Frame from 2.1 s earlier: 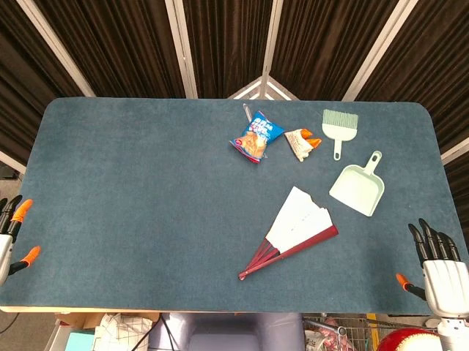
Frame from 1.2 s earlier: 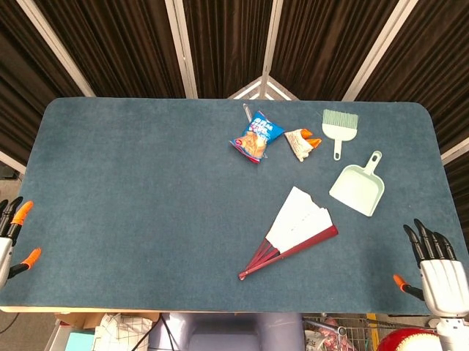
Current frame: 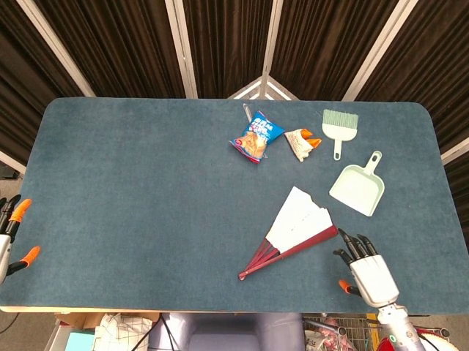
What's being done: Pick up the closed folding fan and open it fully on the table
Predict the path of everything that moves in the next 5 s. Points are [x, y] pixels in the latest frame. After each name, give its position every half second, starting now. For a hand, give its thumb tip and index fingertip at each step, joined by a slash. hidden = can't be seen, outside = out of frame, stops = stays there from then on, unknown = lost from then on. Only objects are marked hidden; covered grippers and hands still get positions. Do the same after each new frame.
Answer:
white folding fan with red ribs: [295, 229] [295, 229] [295, 229] [295, 229] [295, 229] [295, 229] [295, 229] [295, 230] [296, 231] [297, 234] [287, 235]
right hand: [340, 281]/[334, 252] [322, 279]/[314, 254] [303, 272]/[298, 249] [289, 267]/[282, 247] [281, 265]/[274, 247] [278, 262]/[273, 248] [277, 261]/[273, 249] [278, 262]/[273, 249] [280, 263]/[274, 249] [282, 262]/[276, 248] [275, 254]/[269, 239]

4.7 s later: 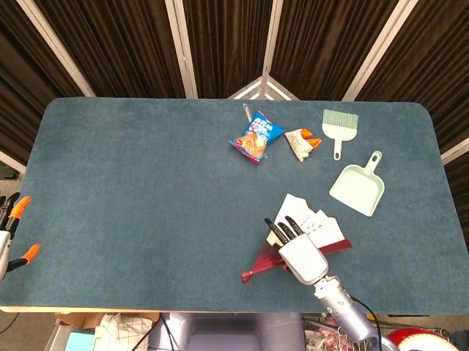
white folding fan with red ribs: [298, 236] [280, 235] [244, 235] [198, 248] [187, 245] [183, 244] [179, 247] [181, 248] [183, 248] [190, 244] [202, 230]
left hand: [39, 245]/[29, 197] [40, 243]/[31, 196] [53, 245]/[42, 197] [71, 251]/[64, 203] [98, 264]/[98, 217] [120, 257]/[122, 214] [140, 255]/[142, 219] [147, 255]/[156, 232] [149, 252]/[159, 241] [148, 245]/[155, 235] [144, 236]/[147, 227]
right hand: [283, 263]/[276, 249] [270, 249]/[265, 232] [235, 243]/[229, 224] [189, 260]/[181, 241] [178, 259]/[166, 240] [173, 258]/[161, 239] [170, 261]/[158, 243] [172, 262]/[160, 243] [177, 261]/[165, 242] [190, 252]/[181, 233] [217, 237]/[209, 217]

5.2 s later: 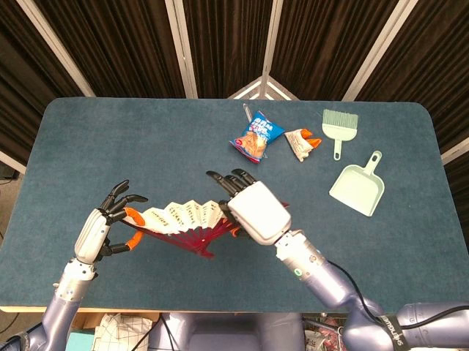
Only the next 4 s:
white folding fan with red ribs: [208, 222] [222, 201] [235, 193] [243, 186] [243, 192] [265, 200] [260, 208] stops
left hand: [141, 232]/[144, 224] [145, 229]/[148, 222] [149, 222]/[152, 215] [152, 219]/[154, 213] [157, 216]/[160, 209] [153, 214]/[153, 185] [125, 212]/[123, 181] [73, 226]/[72, 190] [54, 238]/[52, 199]
right hand: [231, 230]/[223, 210] [257, 216]/[249, 198] [274, 212]/[268, 193] [285, 208]/[281, 192] [288, 208]/[284, 191] [307, 222]/[280, 177] [323, 213]/[311, 176] [345, 230]/[338, 187] [386, 257]/[391, 214]

